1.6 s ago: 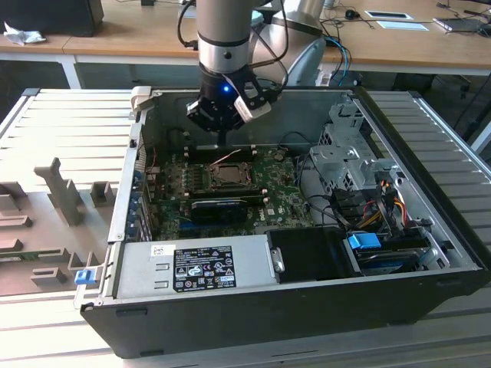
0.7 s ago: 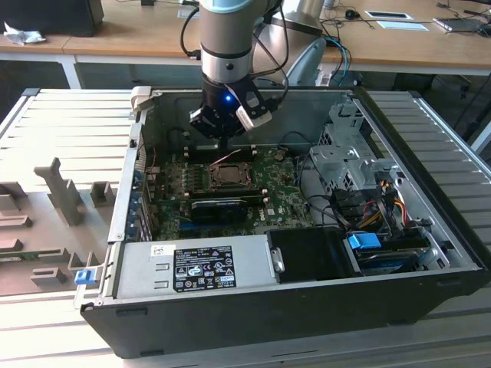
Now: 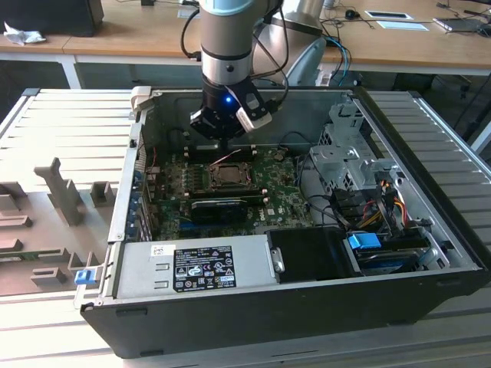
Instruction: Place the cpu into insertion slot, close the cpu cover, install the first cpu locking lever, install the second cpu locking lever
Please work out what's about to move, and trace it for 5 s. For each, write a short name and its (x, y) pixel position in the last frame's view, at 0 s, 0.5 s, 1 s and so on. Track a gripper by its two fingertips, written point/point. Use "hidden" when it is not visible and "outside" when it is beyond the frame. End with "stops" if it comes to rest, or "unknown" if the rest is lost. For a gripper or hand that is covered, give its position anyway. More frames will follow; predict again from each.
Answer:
gripper: (224, 156)/(223, 156) (226, 156)/(226, 156) (228, 156)/(228, 156) (230, 157)/(230, 157) (232, 158)/(232, 158) (234, 159)/(234, 159) (235, 161)/(235, 161) (235, 162)/(235, 162) stops

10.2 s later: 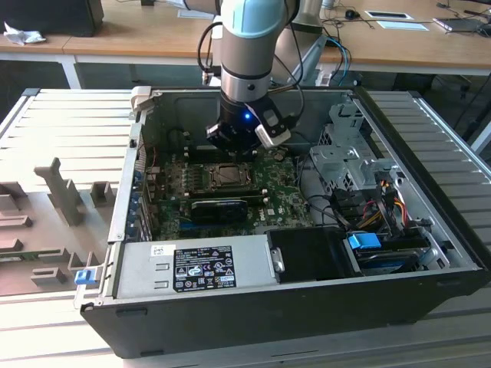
gripper: (238, 167)/(238, 167) (239, 164)/(238, 164) (239, 164)/(238, 164) (239, 166)/(239, 166) (239, 168)/(239, 168) (240, 169)/(239, 169) (240, 165)/(240, 165) (241, 172)/(241, 172) (242, 170)/(241, 170) (243, 177)/(242, 177) (241, 181)/(241, 181)

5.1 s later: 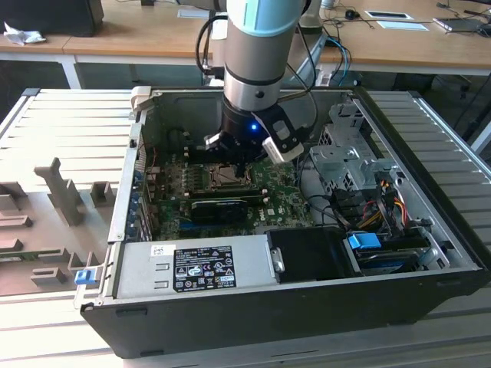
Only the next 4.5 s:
gripper: (241, 182)/(240, 182) (232, 184)/(232, 184) (225, 184)/(225, 185) (222, 189)/(222, 189) (219, 190)/(219, 190) (214, 192)/(214, 192) (212, 196)/(212, 196) stops

